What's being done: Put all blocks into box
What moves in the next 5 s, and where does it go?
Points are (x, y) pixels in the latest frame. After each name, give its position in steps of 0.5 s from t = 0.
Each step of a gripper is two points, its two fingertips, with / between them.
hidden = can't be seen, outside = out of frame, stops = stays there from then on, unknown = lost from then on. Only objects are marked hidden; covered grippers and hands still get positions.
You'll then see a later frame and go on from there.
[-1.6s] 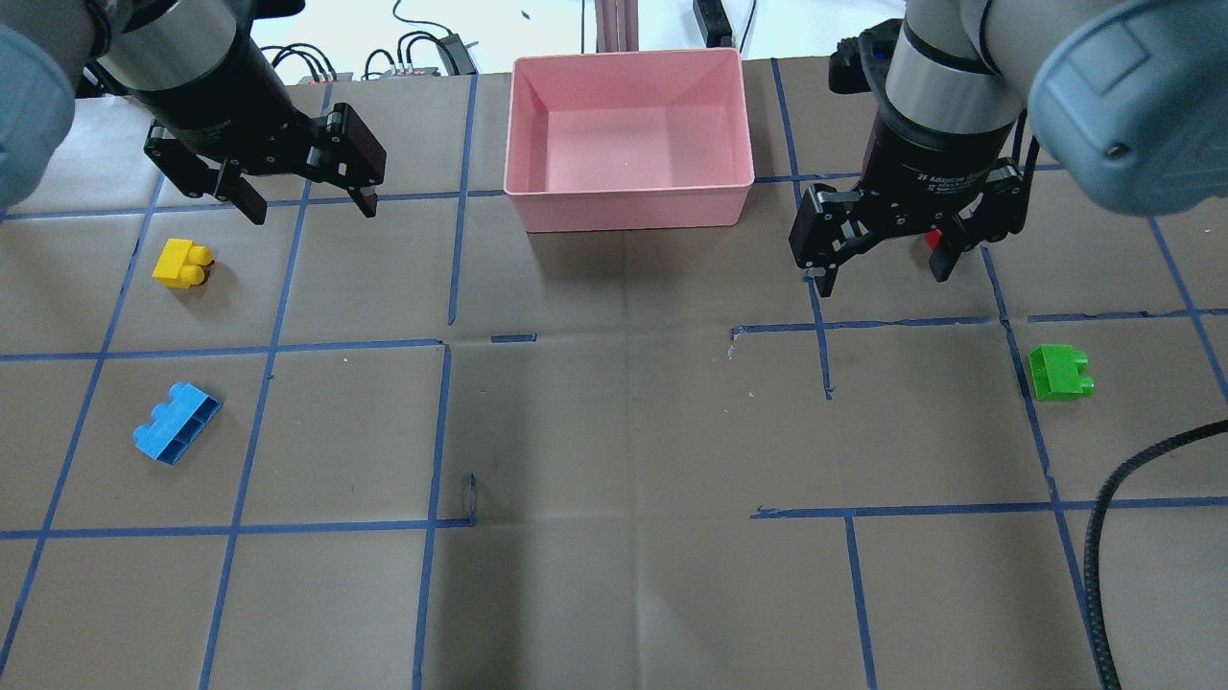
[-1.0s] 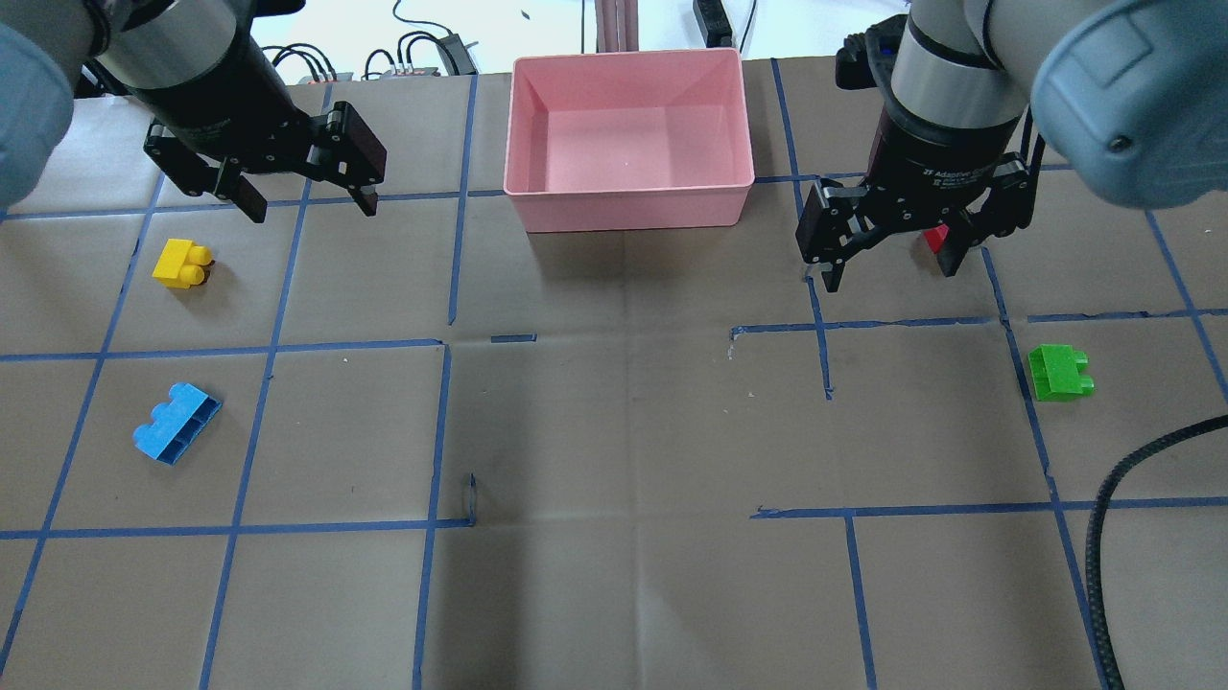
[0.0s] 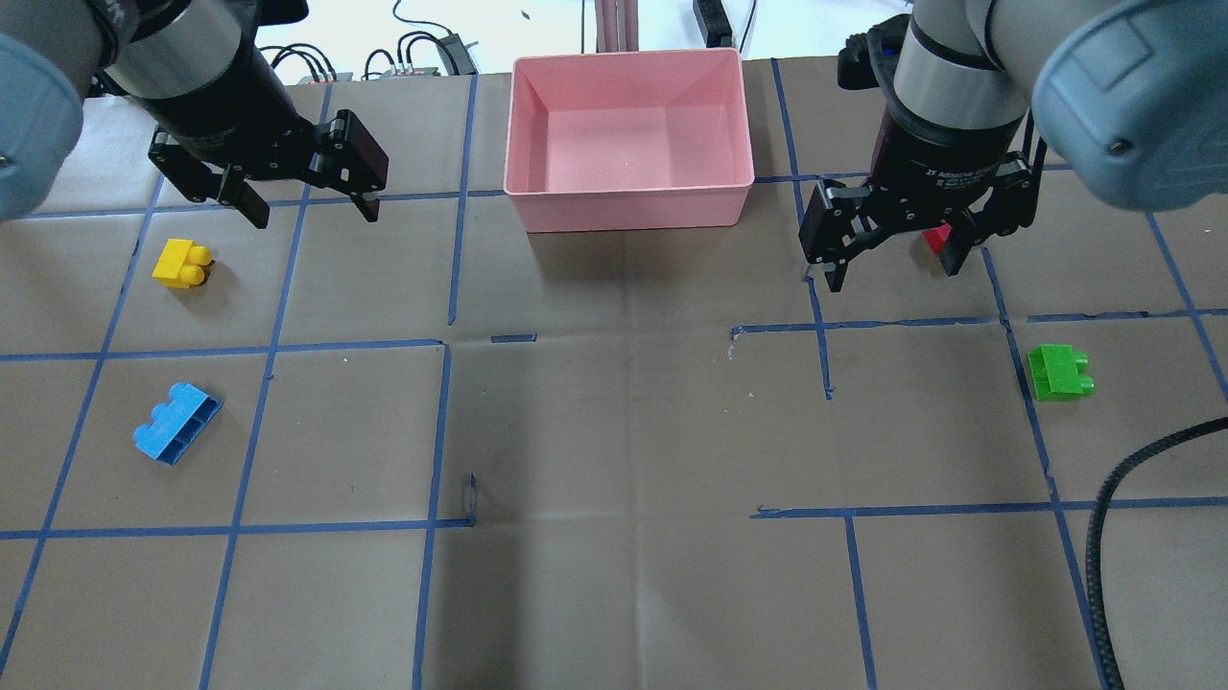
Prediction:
robot's left gripper: (272, 220)/(371, 214) (214, 213)/(308, 221) (79, 232)/(158, 256) outside/(16, 346) outside/(57, 381) (62, 371)/(121, 395) (109, 368)/(163, 392) (150, 361)/(202, 389) (163, 384)/(211, 414) (162, 398)/(208, 430) (166, 401)/(209, 434)
robot's right gripper: (837, 284)/(943, 269) (877, 274)/(981, 260) (1002, 248)/(1098, 232) (1068, 288)/(1155, 275) (1057, 340)/(1137, 336) (1051, 351)/(1128, 349) (1066, 350)/(1143, 352) (1054, 360)/(1130, 365) (1040, 376)/(1114, 382) (1034, 380)/(1107, 386) (1033, 381)/(1102, 387)

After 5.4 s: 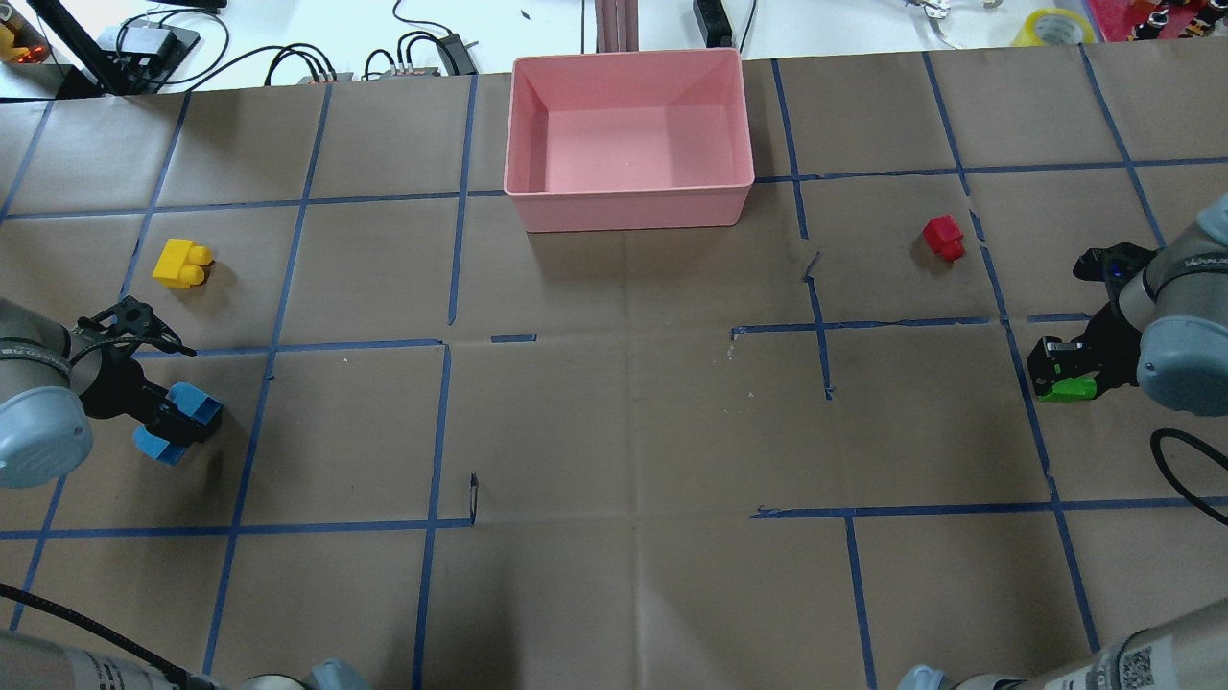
blue block: (176, 422) (178, 424) (166, 418) (152, 411) (159, 359) (183, 267) (207, 174) (306, 118) (474, 85) (549, 115) (559, 146)
green block: (1065, 376) (1091, 372) (1036, 291) (977, 207) (884, 170) (760, 177) (635, 184) (604, 186) stops
robot's left gripper: (169, 401)/(210, 435) (173, 403)/(209, 436) (177, 410)/(203, 435) (146, 390)/(174, 415) (77, 309)/(108, 335) (51, 209)/(89, 232) (155, 153)/(202, 163) (311, 85)/(359, 85) (464, 76)/(510, 70) (529, 115)/(571, 109) (522, 110)/(579, 104)
robot's right gripper: (1040, 387)/(1091, 391) (1068, 382)/(1119, 384) (1091, 293)/(1147, 290) (929, 183)/(982, 178) (687, 128)/(732, 130) (601, 138)/(651, 142) (602, 123)/(669, 128) (720, 122)/(798, 118) (892, 183)/(976, 170) (921, 221)/(986, 210) (902, 225)/(958, 210)

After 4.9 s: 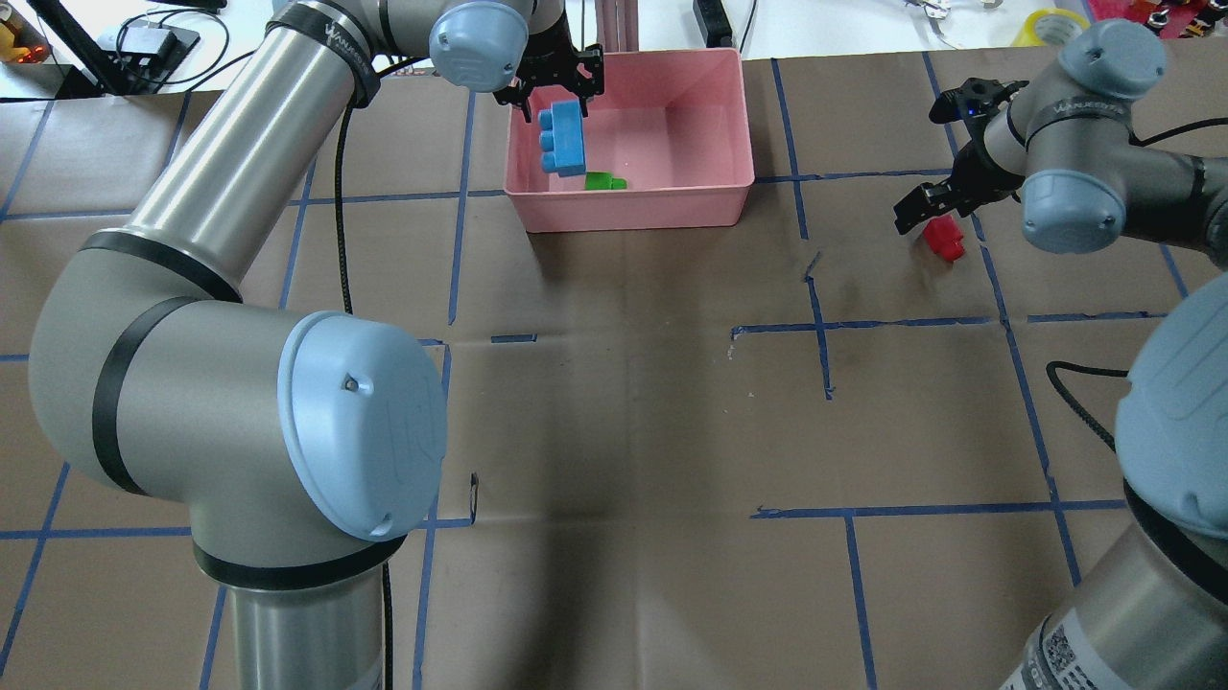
yellow block: hidden (182, 264) (182, 264) (182, 264) (182, 264) (182, 264) (182, 264) (182, 264) (182, 264) (175, 255) (166, 165)
blue block: (562, 138) (549, 167) stops
red block: (944, 238) (944, 238) (944, 238) (944, 238) (944, 238) (939, 205) (920, 168) (780, 142) (639, 116) (584, 147) (579, 169)
robot's left gripper: (529, 117)/(576, 112) (495, 79)/(563, 71) (336, 47)/(408, 41) (171, 87)/(239, 89) (89, 160)/(152, 161) (126, 226)/(184, 226) (155, 257)/(211, 258) (161, 262)/(213, 266) (173, 268)/(213, 272) (161, 249)/(197, 252) (132, 160)/(174, 165)
robot's right gripper: (904, 224)/(961, 209) (905, 227)/(960, 210) (919, 235)/(975, 219) (919, 245)/(966, 231) (935, 243)/(956, 237) (950, 217)/(972, 212) (902, 169)/(928, 168) (690, 130)/(716, 138) (590, 104)/(613, 114) (567, 93)/(624, 117) (629, 102)/(698, 117)

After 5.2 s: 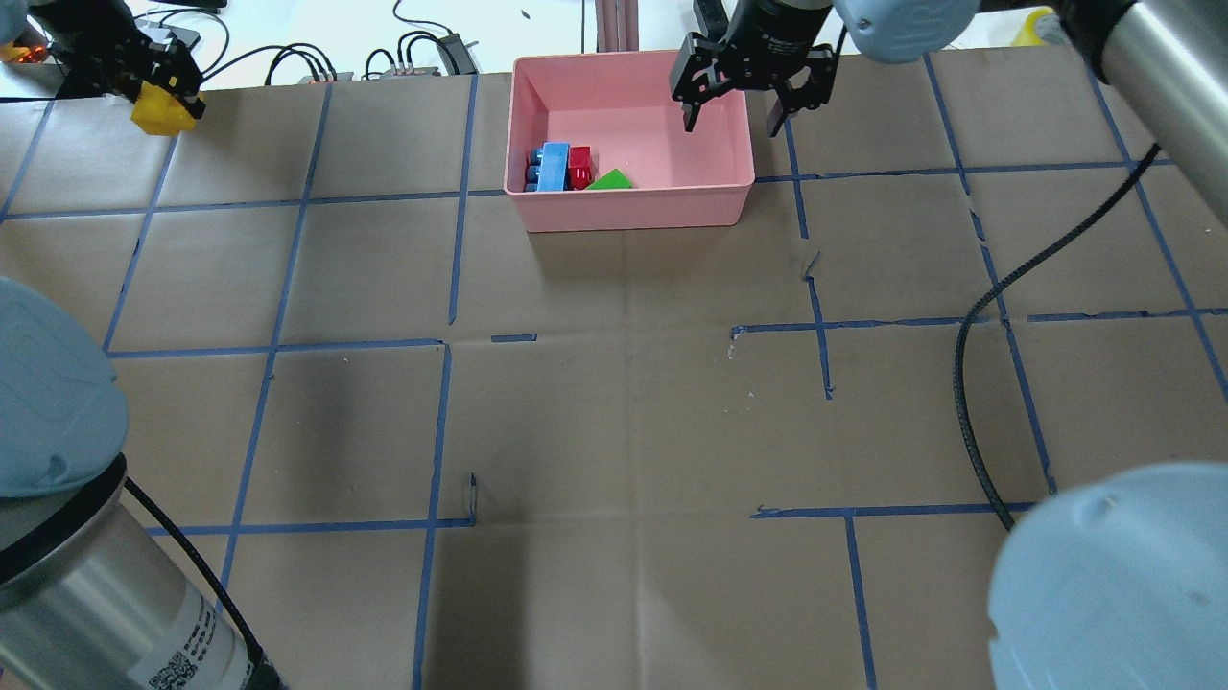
yellow block: (163, 109) (375, 72) (471, 92) (562, 114) (587, 119) (601, 121) stops
robot's left gripper: (158, 115)/(203, 119) (354, 76)/(400, 72) (510, 96)/(554, 88) (550, 123)/(591, 116) (532, 100)/(594, 90) (451, 66)/(525, 59) (371, 116)/(455, 115) (322, 187)/(412, 194) (299, 198)/(391, 208) (293, 194)/(386, 203) (283, 193)/(376, 200)
robot's right gripper: (689, 130)/(764, 136) (816, 263)/(910, 261) (858, 335)/(959, 331) (875, 303)/(985, 298) (872, 287)/(982, 282) stops

